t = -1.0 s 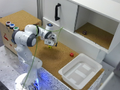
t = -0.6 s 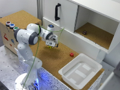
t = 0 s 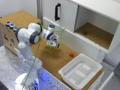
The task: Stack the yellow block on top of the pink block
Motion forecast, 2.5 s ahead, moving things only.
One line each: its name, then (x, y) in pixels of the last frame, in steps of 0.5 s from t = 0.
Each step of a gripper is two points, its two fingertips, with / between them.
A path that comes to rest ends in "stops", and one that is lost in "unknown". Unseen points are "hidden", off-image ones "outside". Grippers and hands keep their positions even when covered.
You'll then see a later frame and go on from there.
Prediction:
yellow block: (50, 47) (53, 46) (60, 44) (64, 46) (68, 48) (71, 50)
gripper: (53, 45)/(50, 44) (55, 43)/(53, 43) (61, 43)/(59, 43) (67, 47)/(65, 45) (71, 48)/(69, 47) (73, 49)/(72, 48)

